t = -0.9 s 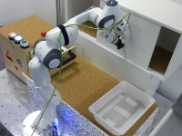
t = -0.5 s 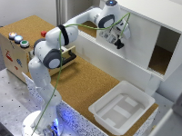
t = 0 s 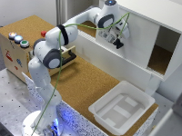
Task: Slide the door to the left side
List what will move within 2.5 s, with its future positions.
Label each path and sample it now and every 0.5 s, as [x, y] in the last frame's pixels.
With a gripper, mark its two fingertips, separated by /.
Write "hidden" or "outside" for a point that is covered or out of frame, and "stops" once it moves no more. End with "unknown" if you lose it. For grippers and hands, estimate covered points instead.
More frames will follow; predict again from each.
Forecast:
white sliding cabinet door: [125, 33] [122, 32] [120, 30] [118, 29] [115, 28] [113, 27]
gripper: [120, 37]/[118, 35] [117, 35]/[115, 34] [115, 34]/[112, 33] [113, 33]/[110, 32] [110, 32]/[108, 30] [107, 30]/[104, 29]

